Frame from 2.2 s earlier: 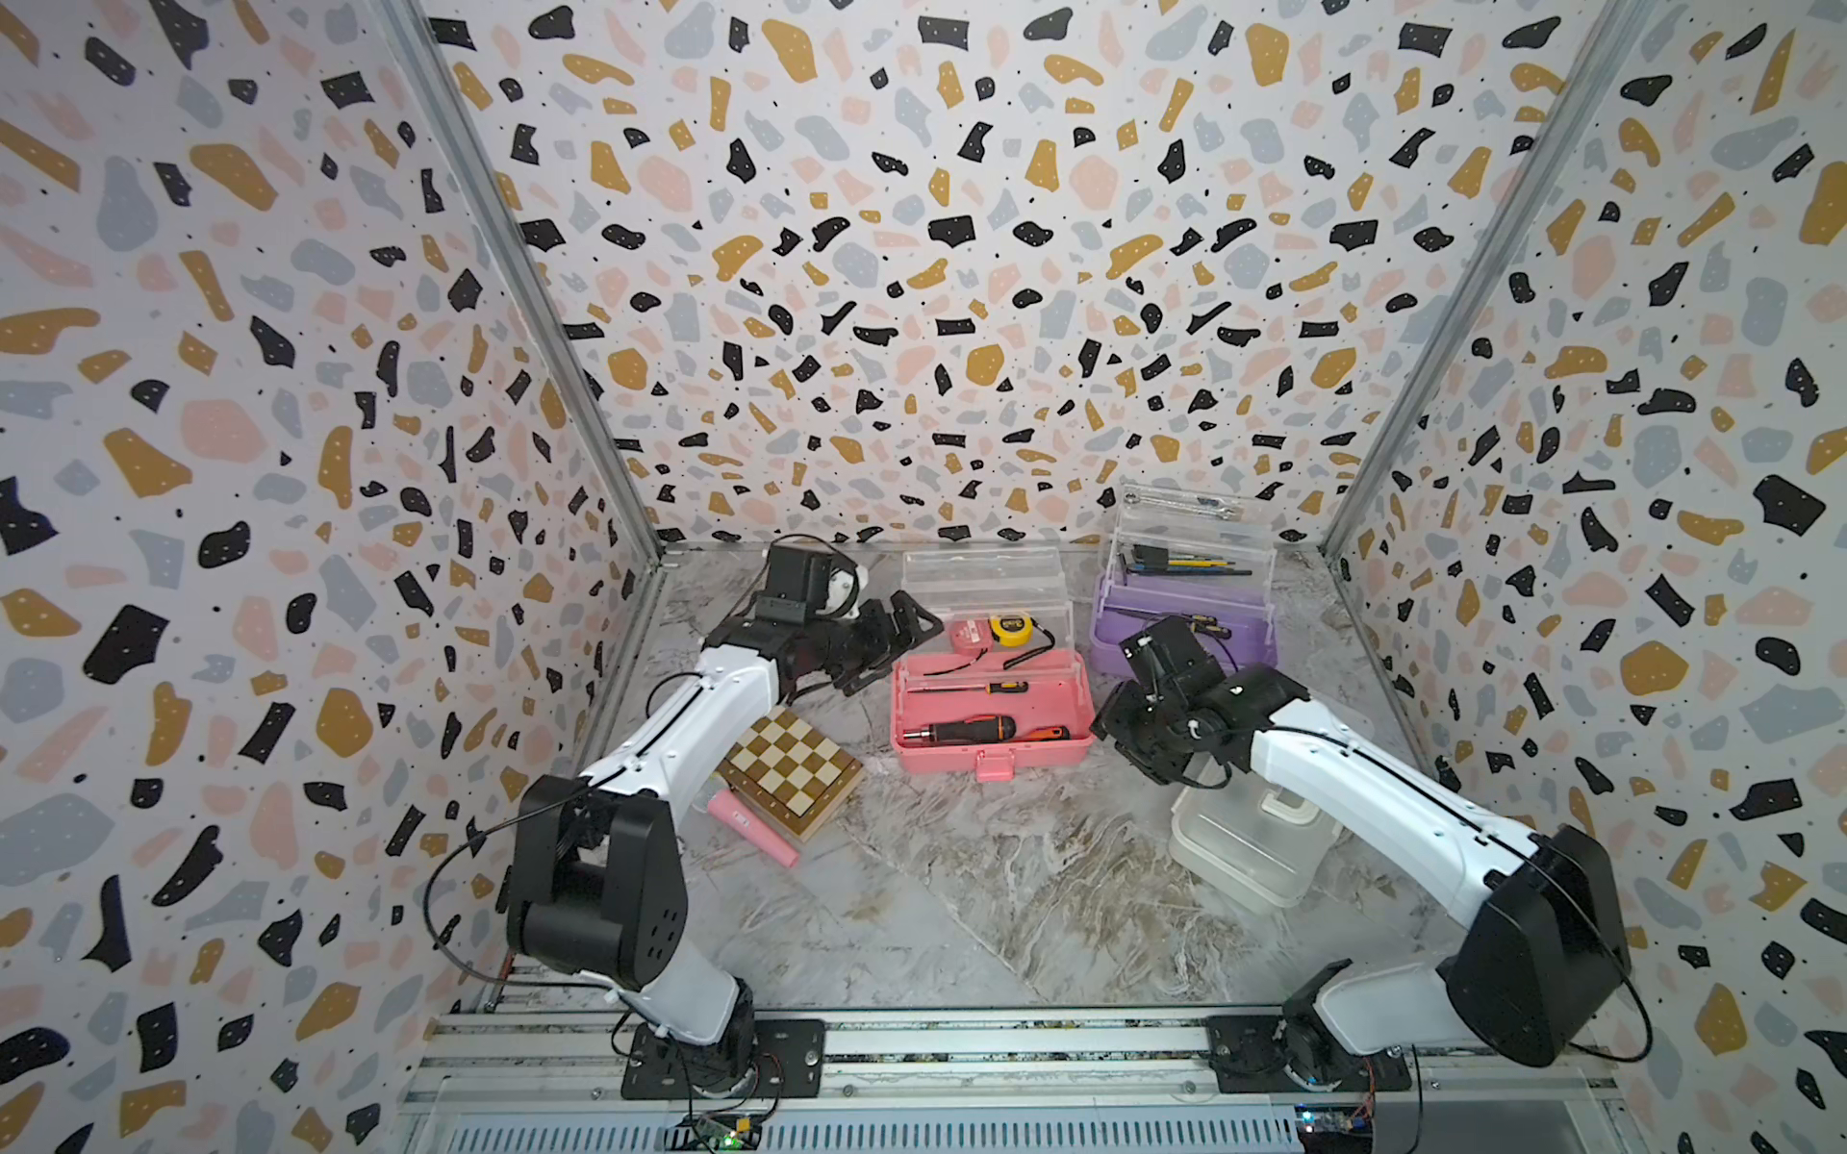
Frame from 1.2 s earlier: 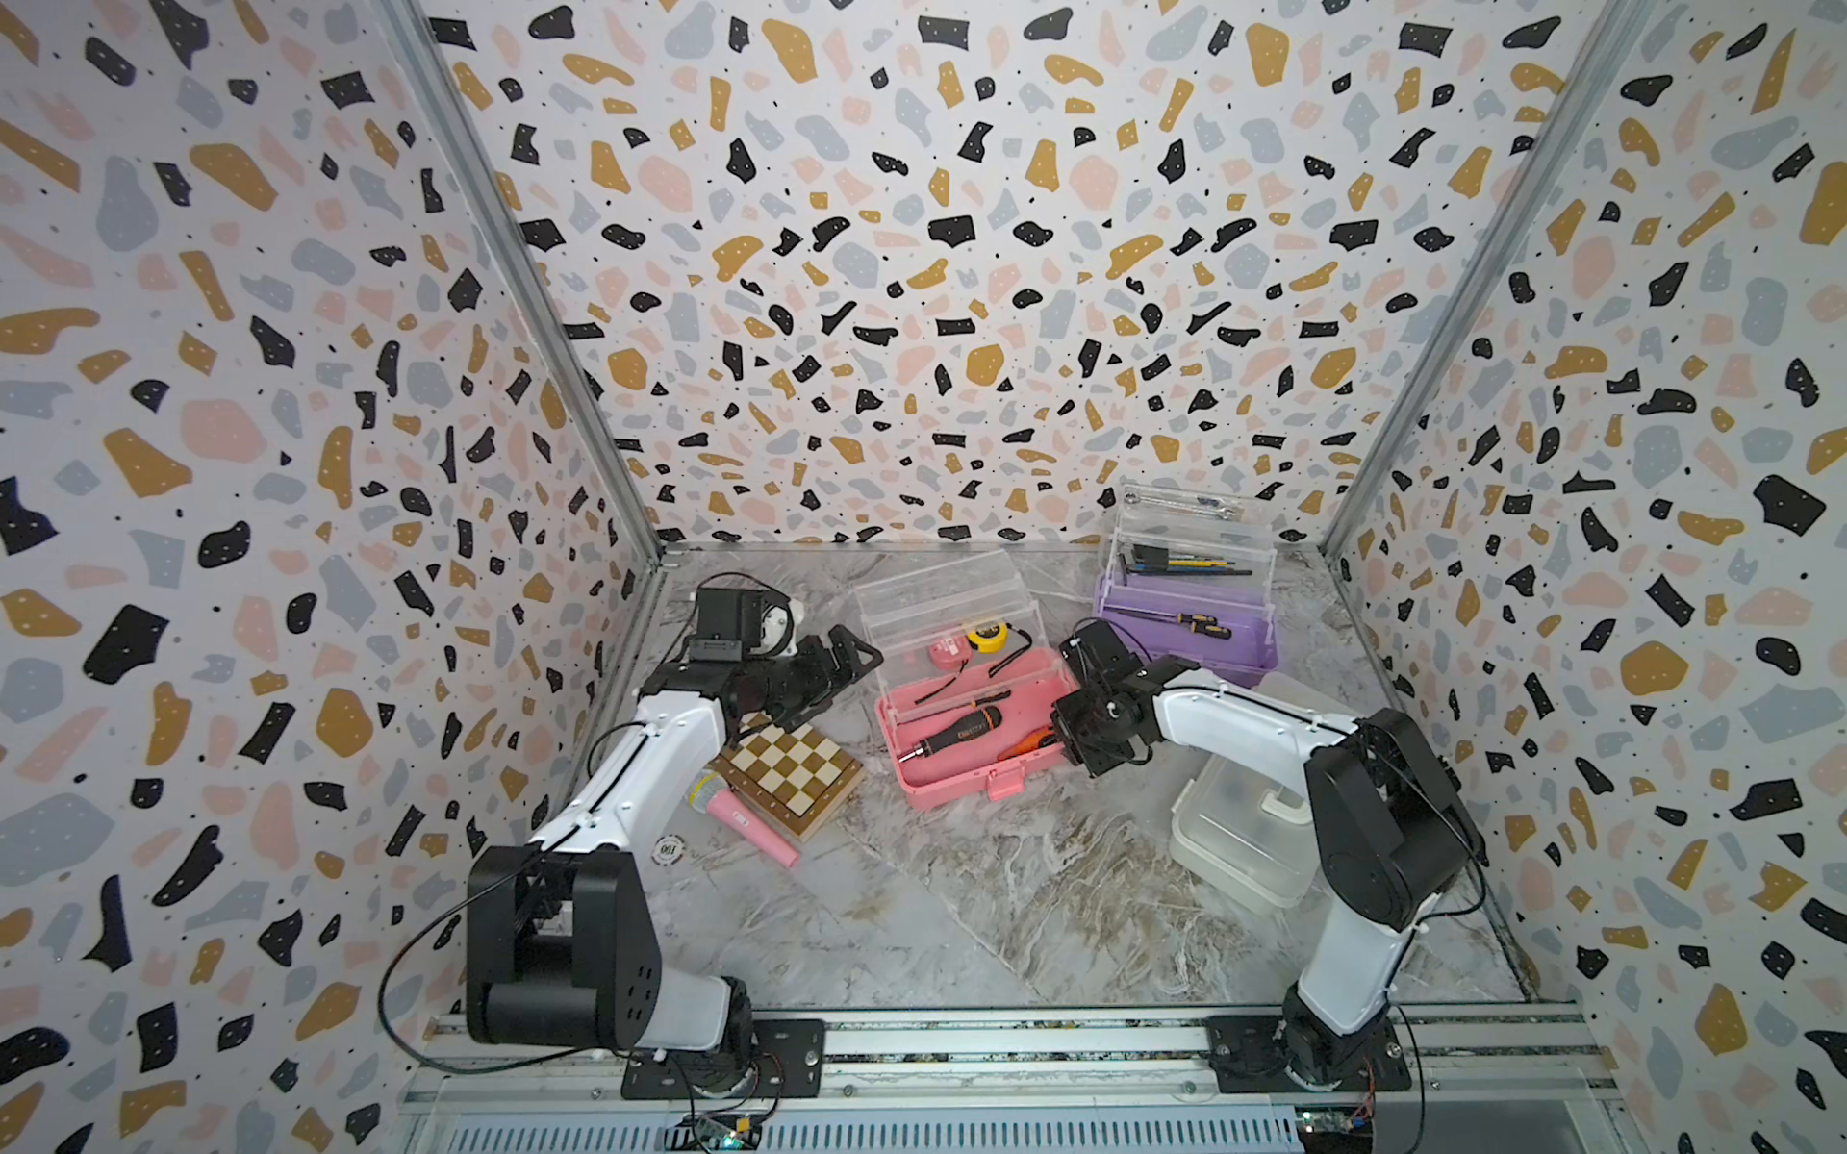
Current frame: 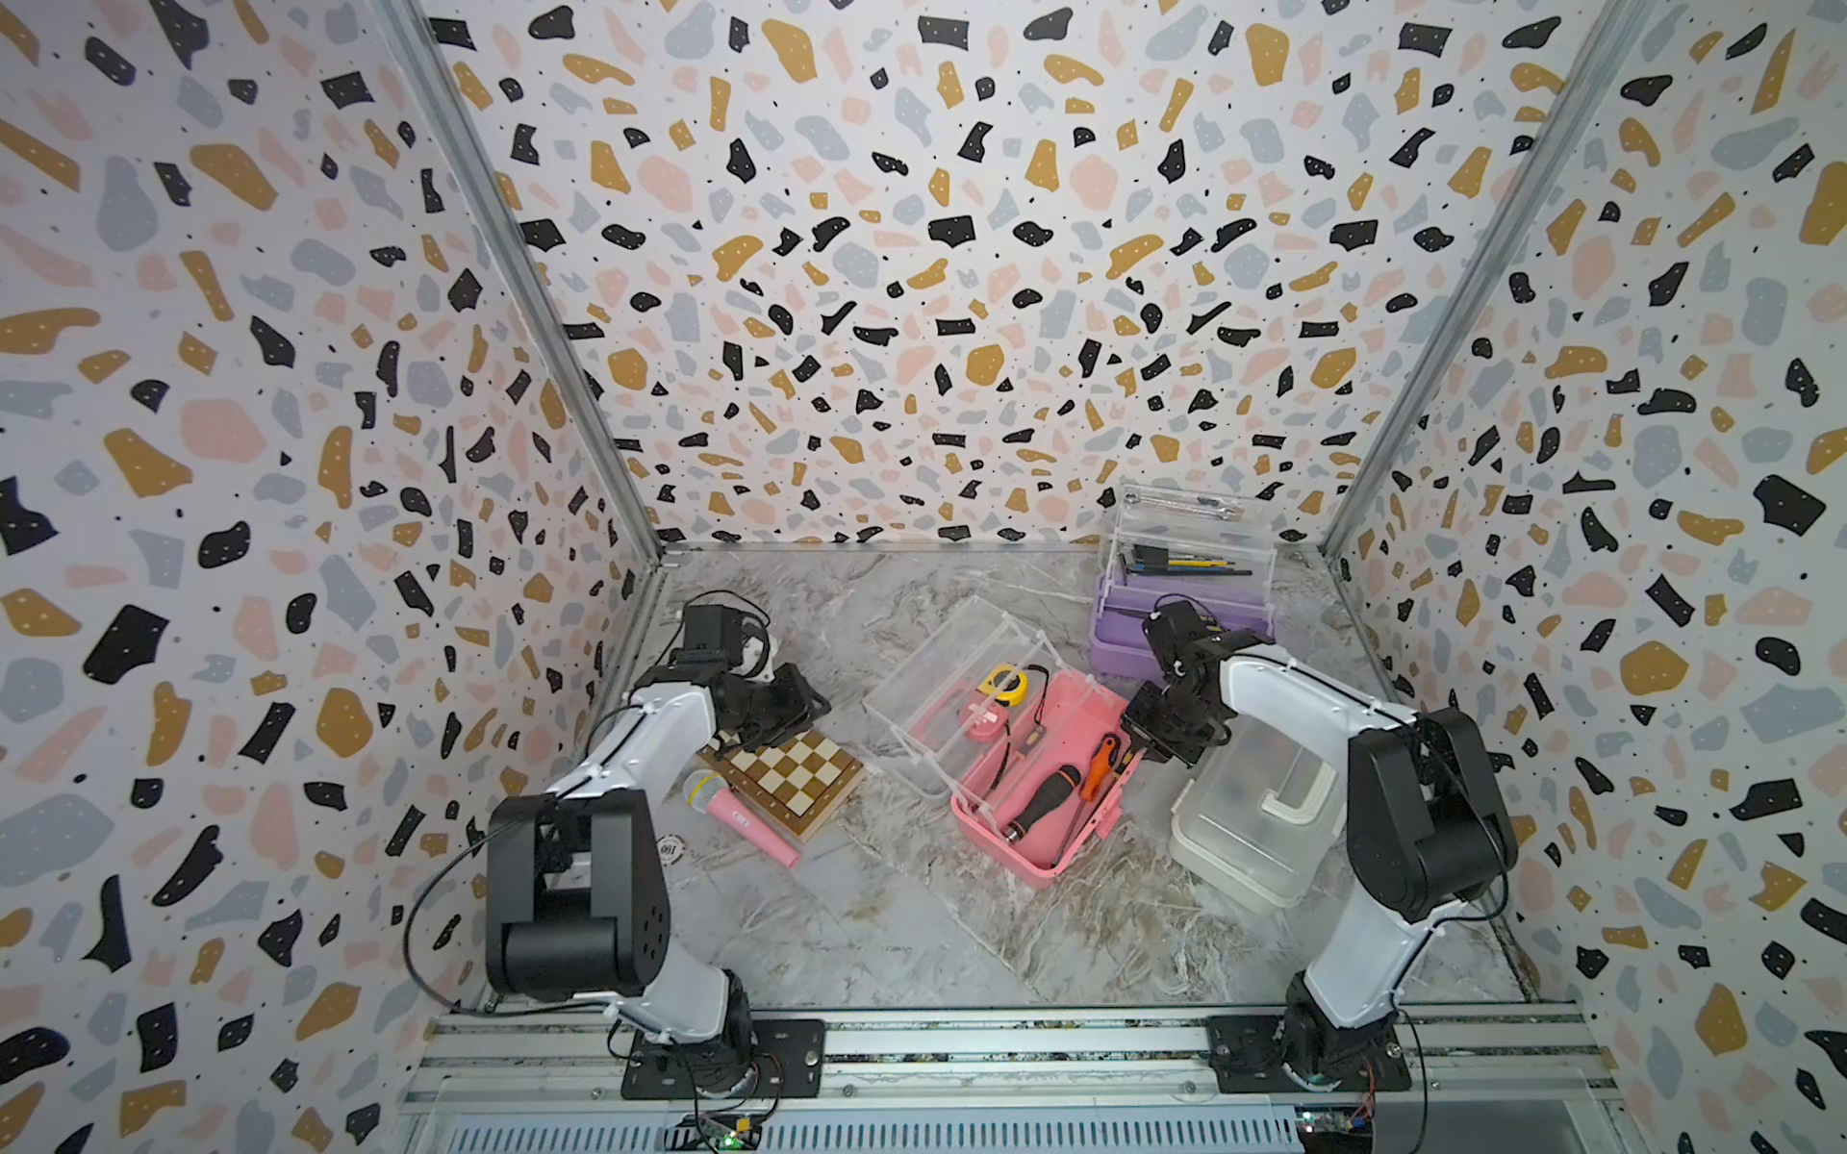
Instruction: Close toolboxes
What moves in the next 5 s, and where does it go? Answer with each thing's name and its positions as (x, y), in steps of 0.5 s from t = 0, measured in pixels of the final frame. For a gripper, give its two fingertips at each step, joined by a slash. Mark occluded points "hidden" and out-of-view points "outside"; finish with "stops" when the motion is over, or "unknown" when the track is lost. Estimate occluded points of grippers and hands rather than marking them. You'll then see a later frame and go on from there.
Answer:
pink toolbox: (1010, 741) (1010, 741) (1010, 741) (993, 729) (983, 711) stops
left gripper: (831, 707)/(811, 724) (869, 730)/(854, 741) (866, 736)/(860, 744) (859, 700)/(853, 708) (866, 685)/(861, 696) (892, 711)/(884, 728) (953, 723)/(937, 754) (982, 686)/(961, 713) (990, 615)/(967, 632) (1006, 628)/(983, 640) (1004, 637)/(981, 646)
right gripper: (1123, 727)/(1140, 750) (1123, 724)/(1140, 750) (1123, 724)/(1140, 750) (1096, 727)/(1114, 750) (1070, 715)/(1083, 741) (1058, 713)/(1072, 736) (1045, 713)/(1057, 736) (1056, 718)/(1073, 740) (1071, 727)/(1094, 741) (1041, 765)/(1056, 782) (1025, 767)/(1045, 787)

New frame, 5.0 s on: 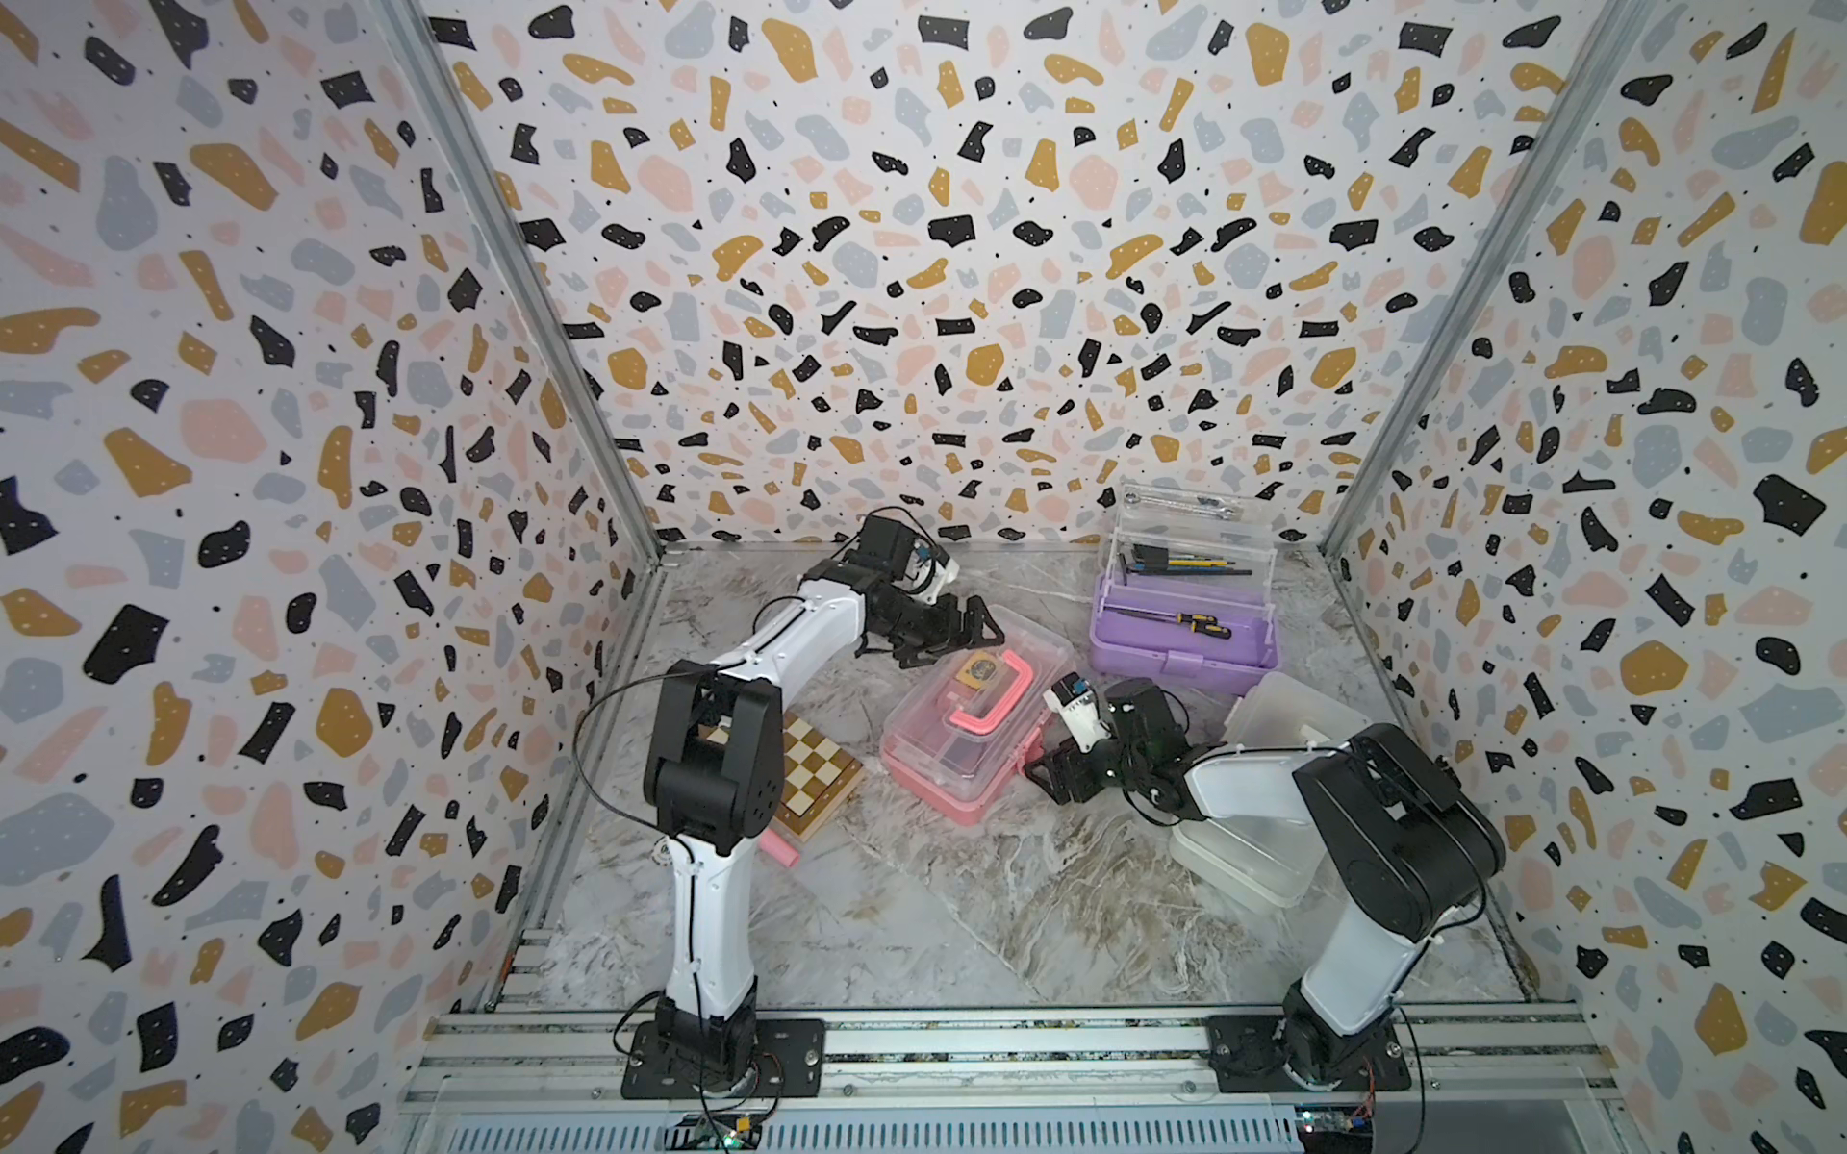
pink toolbox: (975, 713) (972, 710) (961, 704) (961, 704) (961, 704) (961, 704) (960, 703) (954, 698) (945, 690) stops
left gripper: (1004, 638)/(981, 646) (999, 624)/(976, 638) (992, 627)/(969, 638) (989, 630)/(966, 641) (986, 634)/(963, 645) (978, 652)/(957, 660) (974, 655)/(954, 664) stops
right gripper: (1025, 767)/(1045, 788) (1019, 774)/(1039, 791) (1007, 759)/(1028, 777) (1000, 759)/(1023, 779) (1009, 760)/(1029, 780) (1024, 765)/(1045, 781) (1026, 758)/(1046, 772) (1018, 736)/(1038, 750) (1002, 702)/(1023, 716) stops

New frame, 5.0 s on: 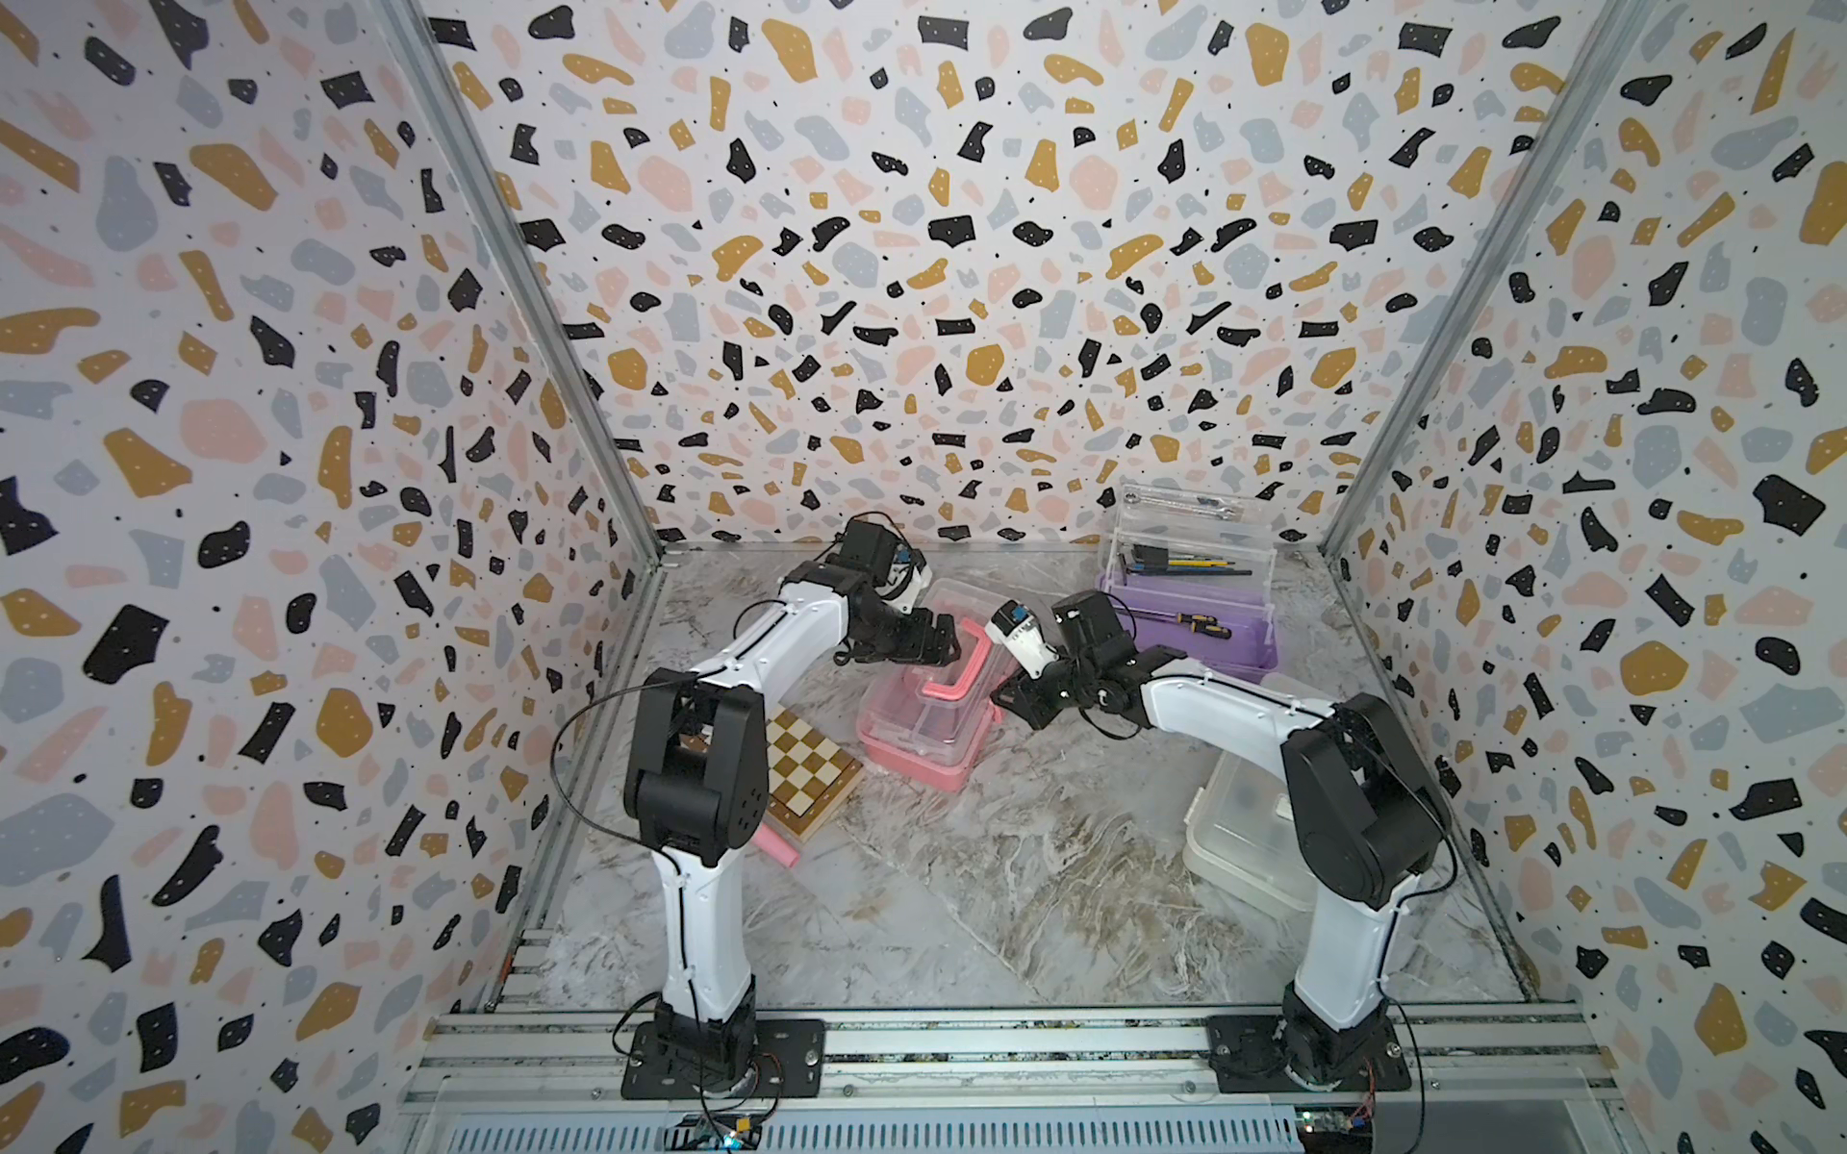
left gripper: (961, 655)/(947, 661) (964, 655)/(947, 661) (970, 620)/(947, 632) (964, 630)/(941, 641) (956, 635)/(933, 644) (964, 640)/(941, 649) (967, 651)/(945, 660) (963, 656)/(943, 665) (959, 646)/(937, 655) (938, 609)/(914, 620) (924, 595)/(898, 610)
right gripper: (990, 695)/(1010, 710) (998, 692)/(1019, 710) (1033, 675)/(1048, 695) (1012, 677)/(1033, 702) (1008, 662)/(1031, 696) (1013, 668)/(1036, 700) (1016, 677)/(1039, 708) (1011, 679)/(1034, 709) (1005, 668)/(1025, 698) (1000, 661)/(1022, 687) (960, 662)/(982, 680)

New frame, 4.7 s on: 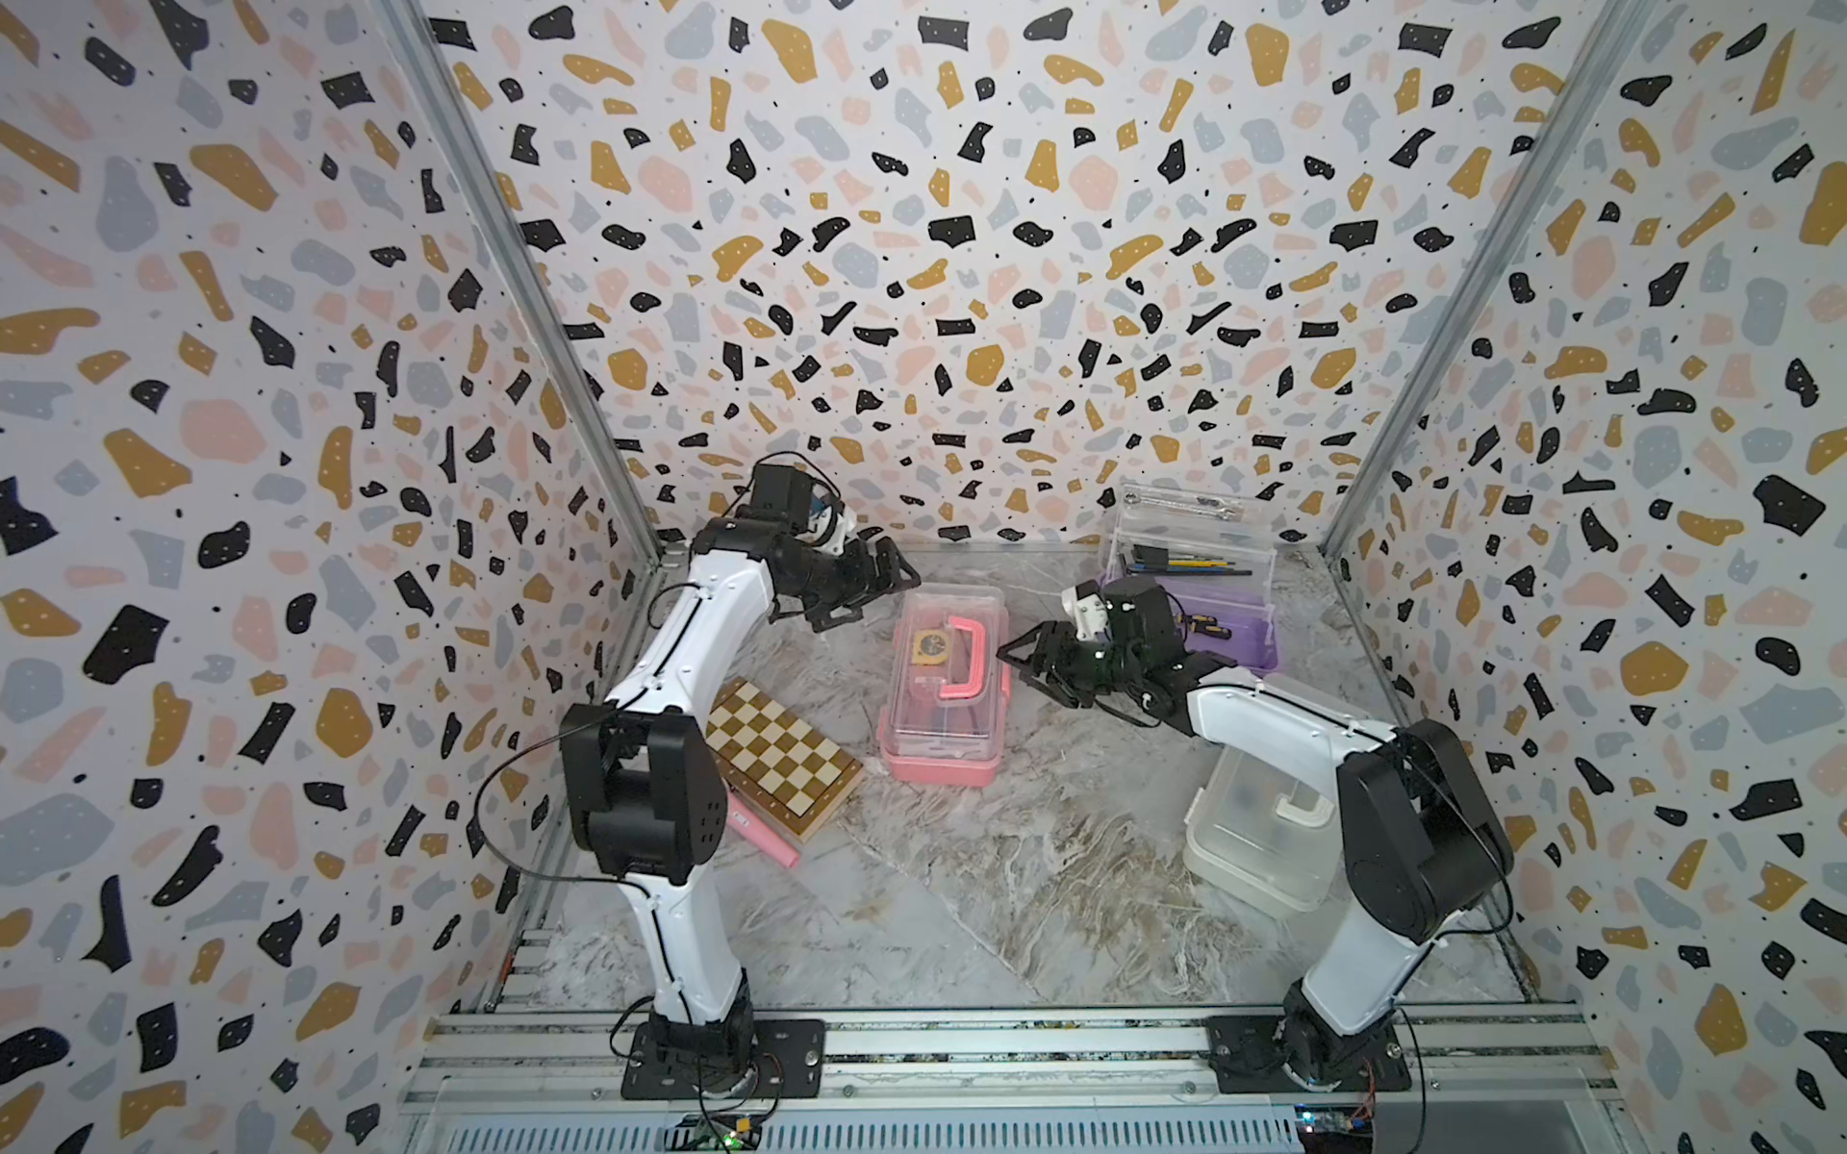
pink toolbox: (947, 684) (906, 675) (869, 661) (869, 661) (862, 659) (839, 651) (825, 646) stops
purple toolbox: (1186, 597) (1186, 597) (1186, 597) (1186, 597) (1186, 597) (1186, 597) (1186, 597) (1167, 606) (1136, 646) (1106, 692) (1096, 701)
white translucent toolbox: (1281, 799) (1281, 799) (1281, 799) (1281, 799) (1316, 812) (1342, 818) stops
left gripper: (921, 580)/(895, 594) (926, 606)/(900, 620) (929, 600)/(903, 615) (1007, 652)/(981, 664) (999, 677)/(975, 686) (975, 662)/(954, 673) (961, 643)/(941, 653) (957, 638)/(934, 647) (952, 661)/(929, 670) (947, 690)/(924, 701) (963, 702)/(945, 713)
right gripper: (998, 652)/(1022, 675) (935, 669)/(955, 684) (921, 661)/(941, 675) (1079, 698)/(1097, 713) (1158, 717)/(1177, 731) (1203, 693)/(1223, 711) (1214, 657)/(1232, 685) (1221, 644)/(1237, 679) (1218, 662)/(1231, 691) (1211, 685)/(1222, 707) (1203, 691)/(1214, 711)

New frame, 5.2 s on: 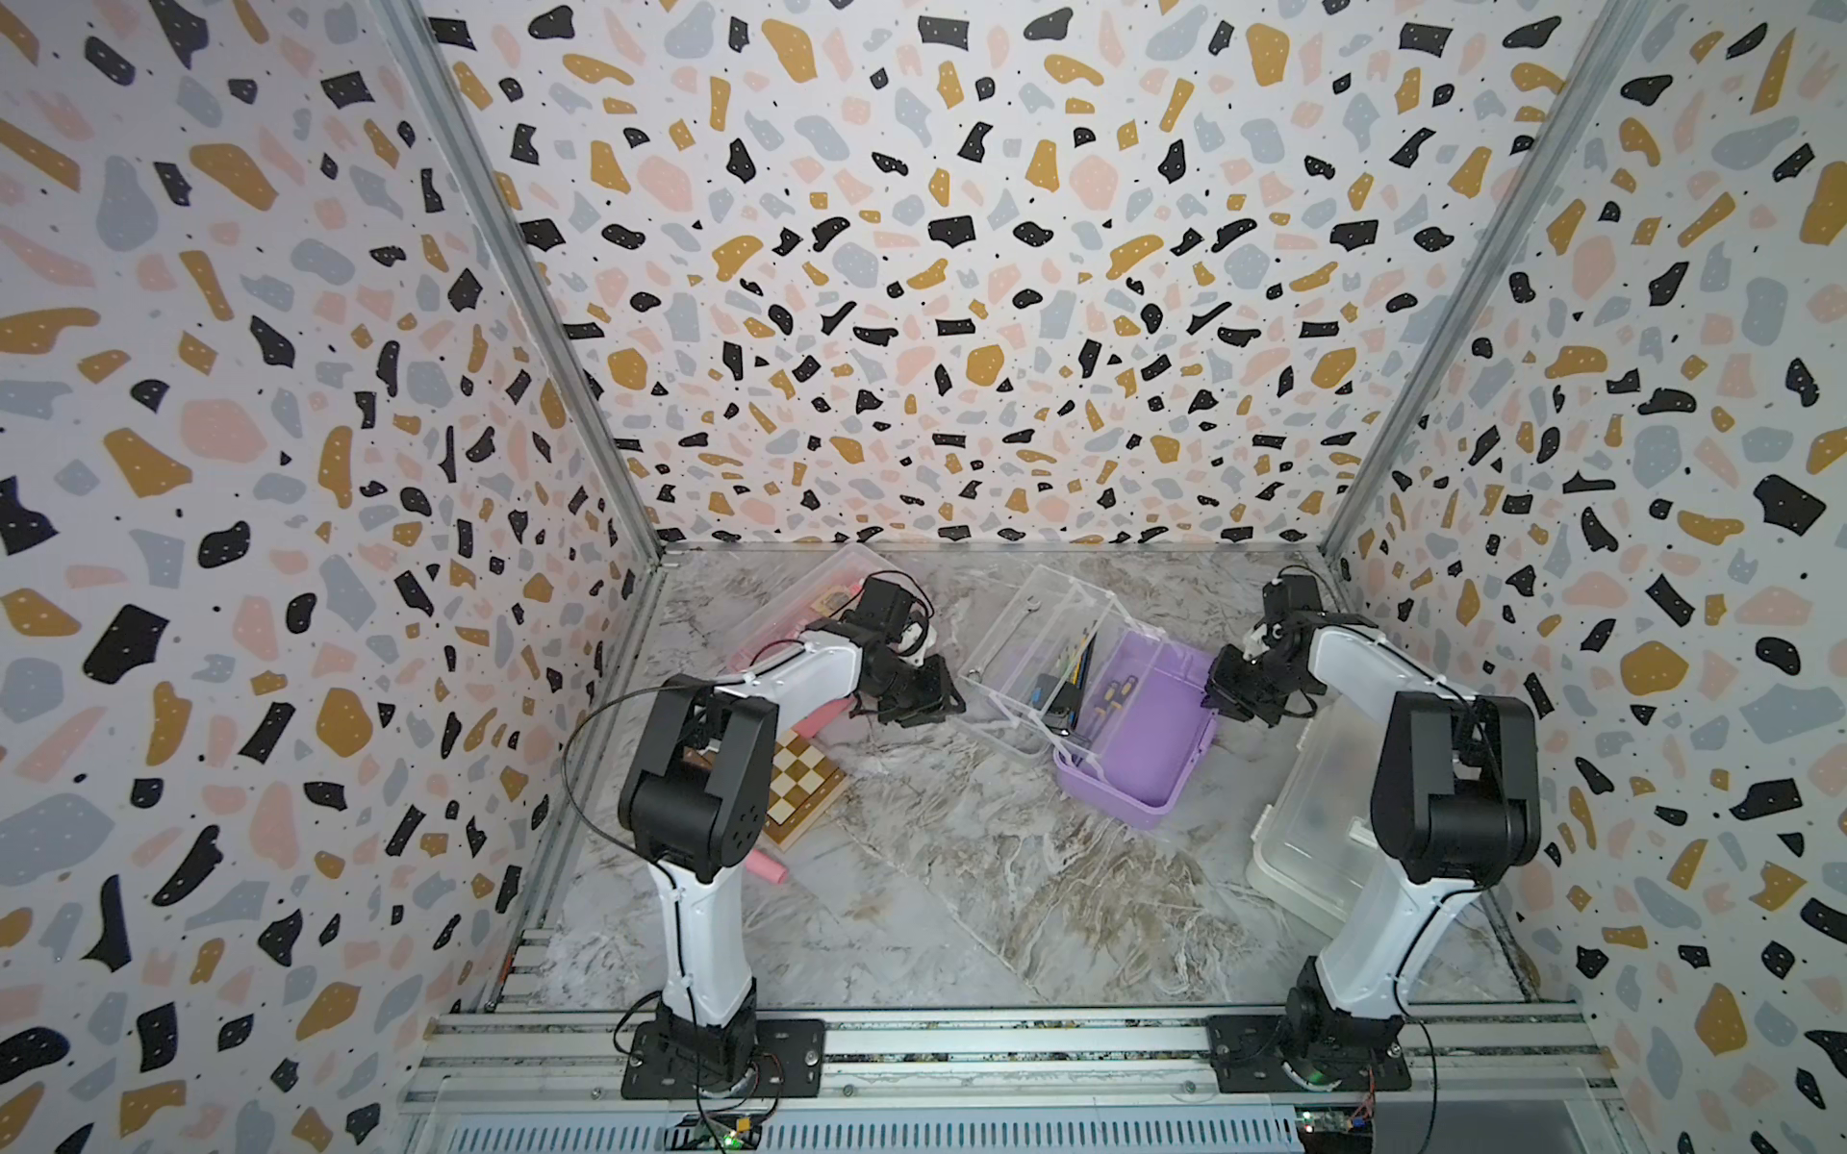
purple toolbox: (1094, 701) (1091, 698) (1077, 691) (1062, 684) (1043, 686) (1027, 694) stops
left gripper: (967, 704)/(950, 715) (952, 701)/(944, 710) (938, 682)/(932, 690) (926, 652)/(921, 664) (996, 686)/(983, 704) (1042, 697)/(1021, 724) (1039, 667)/(1019, 689) (1028, 615)/(1008, 632) stops
right gripper: (1201, 692)/(1212, 713) (1198, 695)/(1209, 713) (1169, 698)/(1188, 717) (1137, 692)/(1157, 710) (1101, 680)/(1119, 702) (1089, 687)/(1106, 706) (1097, 687)/(1119, 704) (1112, 676)/(1141, 691) (1123, 684)/(1149, 718) (1091, 710)/(1128, 747) (1062, 730)/(1102, 762)

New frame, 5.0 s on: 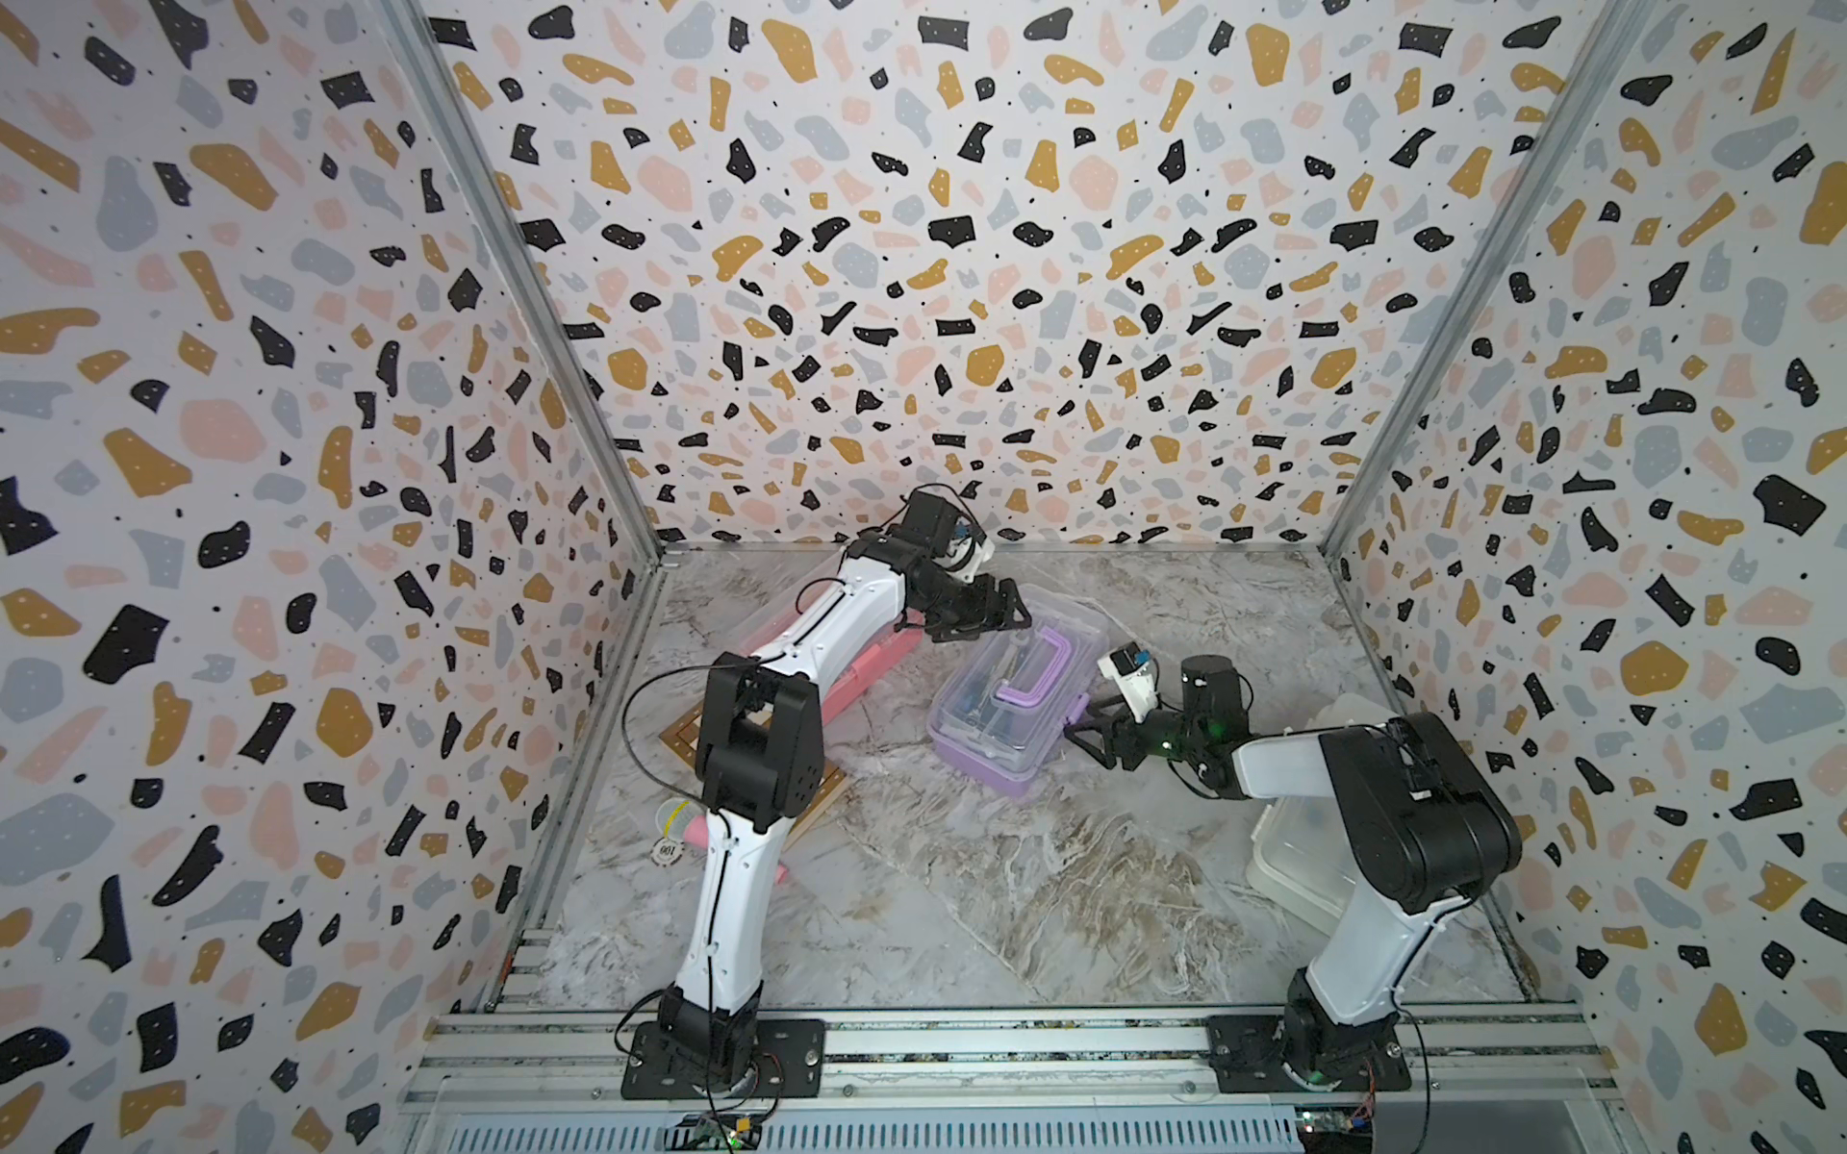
purple toolbox: (1019, 695) (1001, 690) (998, 690) (998, 690) (998, 690) (997, 688) (993, 681) stops
left gripper: (1030, 620)/(1013, 629) (1017, 626)/(1000, 635) (1013, 626)/(996, 635) (1010, 629)/(993, 638) (1010, 632)/(993, 640) (1010, 635)/(992, 640) (1005, 635)/(988, 640) (997, 635)/(980, 641) (990, 635)/(973, 643) stops
right gripper: (1062, 730)/(1102, 762) (1039, 729)/(1079, 759) (1039, 727)/(1079, 759) (1045, 733)/(1082, 759) (1045, 730)/(1082, 753) (1044, 728)/(1078, 748) (1038, 719)/(1074, 741) (1038, 704)/(1075, 732) (1050, 675)/(1079, 701) (1041, 674)/(1071, 718) (1030, 664)/(1059, 710)

